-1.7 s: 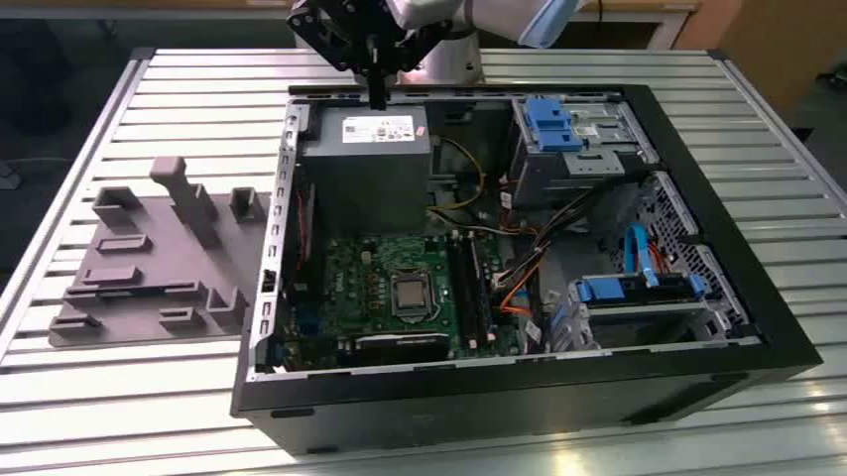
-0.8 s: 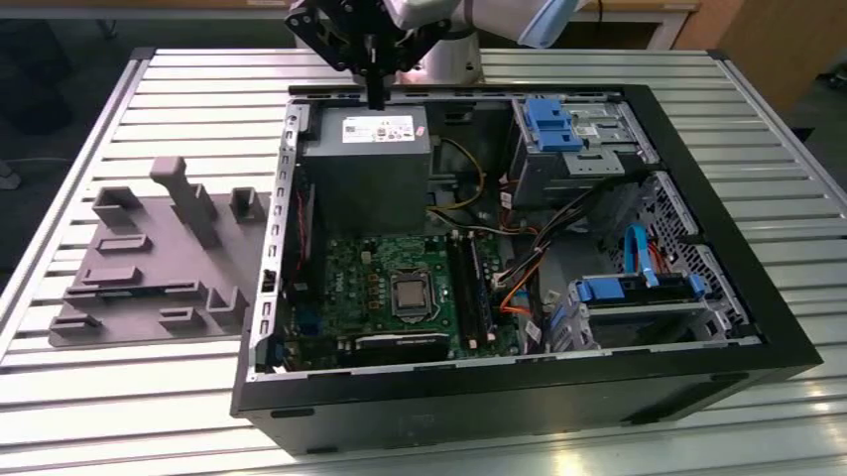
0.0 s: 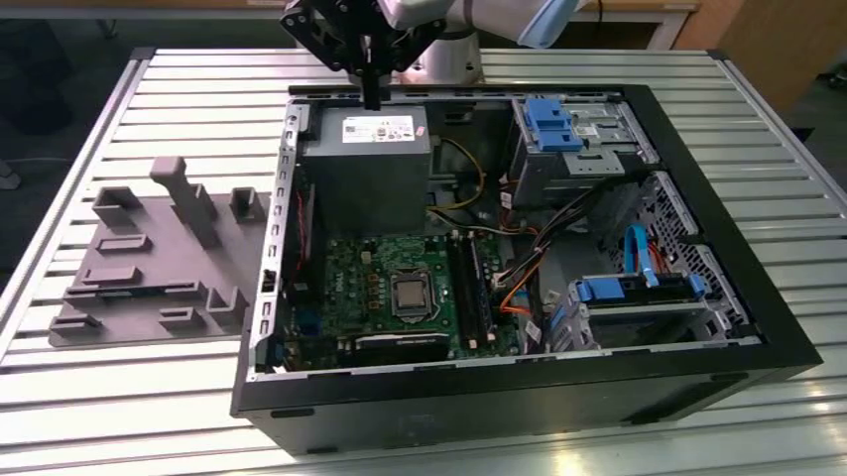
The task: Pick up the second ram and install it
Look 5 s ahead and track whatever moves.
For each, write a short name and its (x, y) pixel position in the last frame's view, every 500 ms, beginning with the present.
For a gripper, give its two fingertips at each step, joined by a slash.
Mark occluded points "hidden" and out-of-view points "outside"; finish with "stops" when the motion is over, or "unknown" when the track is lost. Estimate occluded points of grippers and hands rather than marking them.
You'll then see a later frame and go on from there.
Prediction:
gripper: (375, 109)/(374, 109) (372, 109)/(372, 109) (371, 109)/(370, 109) (369, 109)/(368, 109) (366, 109)/(365, 109) (364, 109)/(363, 109) (362, 109)/(361, 109) (360, 110)/(359, 110) stops

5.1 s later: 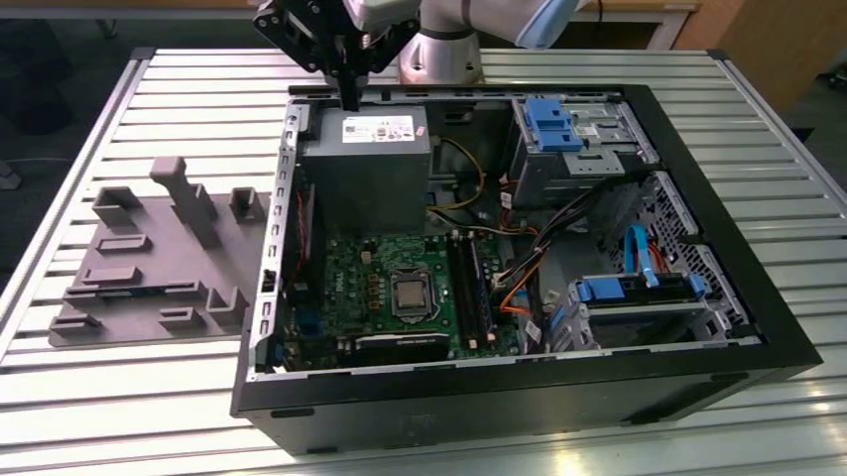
gripper: (353, 110)/(353, 110) (351, 110)/(351, 110) (349, 110)/(349, 110) (347, 110)/(346, 110) (345, 111)/(344, 111) (343, 111)/(342, 111) (342, 111)/(341, 111) (341, 111)/(340, 111) (338, 111)/(337, 111) (334, 111)/(334, 111) (331, 111)/(331, 111)

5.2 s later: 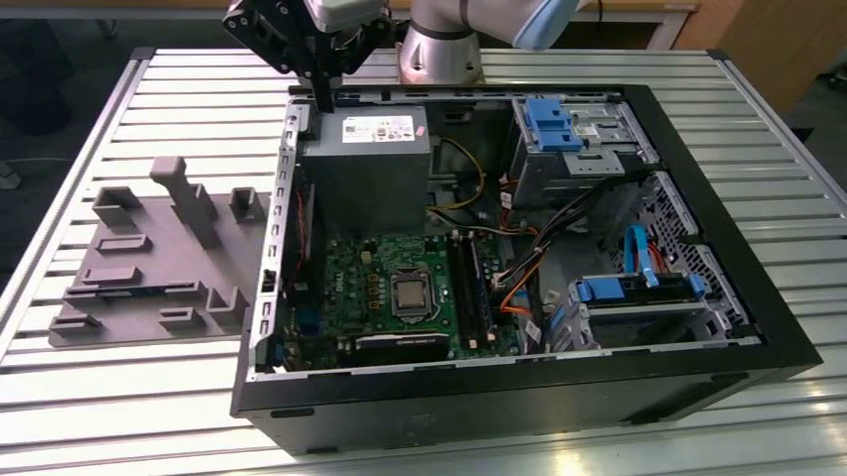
gripper: (330, 111)/(329, 111) (327, 111)/(326, 111) (324, 111)/(323, 111) (321, 112)/(321, 112) (319, 112)/(318, 112) (316, 112)/(315, 112) (312, 112)/(312, 112) (309, 112)/(309, 112) (306, 112)/(306, 112) stops

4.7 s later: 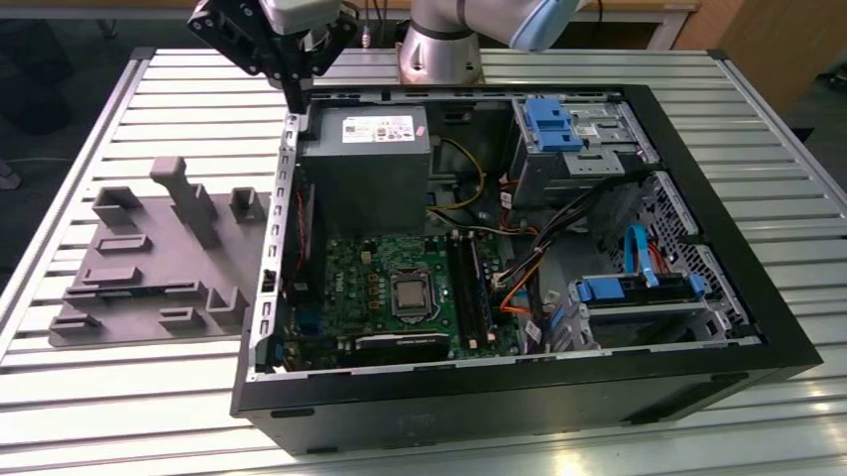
gripper: (302, 113)/(302, 113) (300, 113)/(299, 113) (297, 113)/(296, 113) (294, 113)/(293, 113) (291, 113)/(290, 113) (288, 114)/(288, 114) (285, 114)/(285, 114) (282, 114)/(282, 114) (278, 114)/(278, 114) (275, 114)/(274, 114) (271, 114)/(270, 114)

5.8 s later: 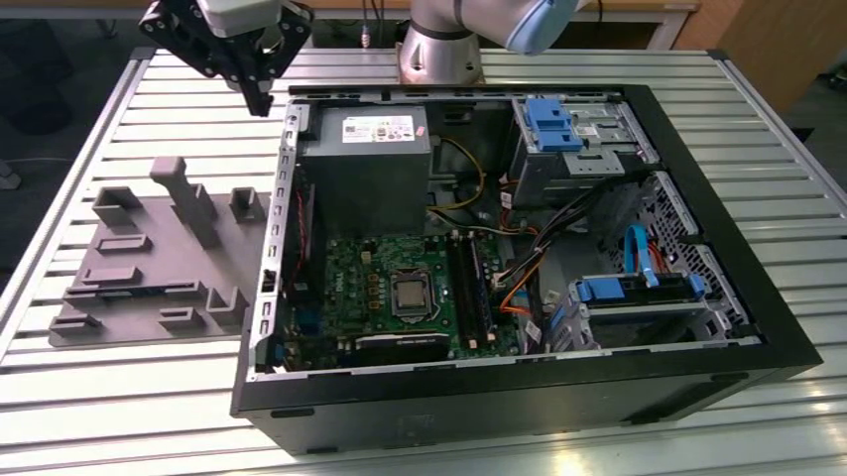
gripper: (265, 115)/(265, 115) (262, 115)/(261, 115) (259, 115)/(258, 115) (256, 115)/(255, 115) (253, 115)/(252, 115) (250, 115)/(250, 115) (248, 116)/(247, 116) (245, 116)/(244, 116) (242, 116)/(241, 116) stops

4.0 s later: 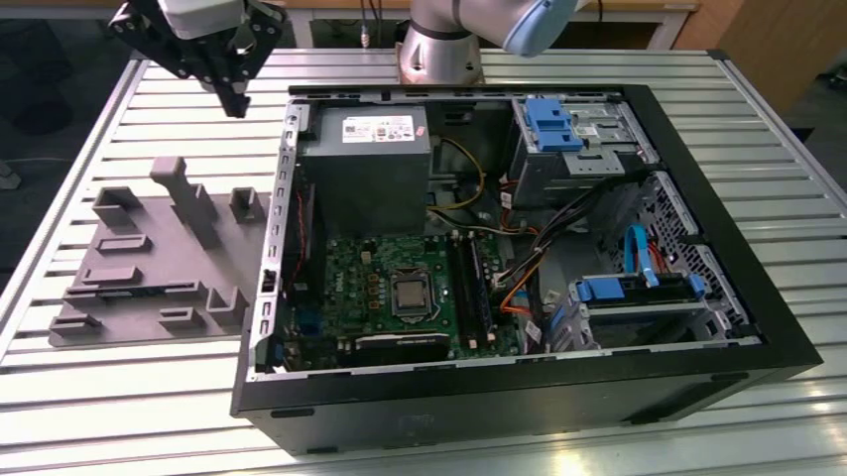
gripper: (242, 116)/(241, 116) (239, 116)/(238, 116) (236, 116)/(235, 116) (232, 116)/(231, 116) (229, 117)/(229, 117) (226, 117)/(225, 117) (222, 117)/(221, 117) (218, 117)/(217, 117) (214, 117)/(214, 117) (211, 118)/(210, 118) (207, 118)/(207, 118)

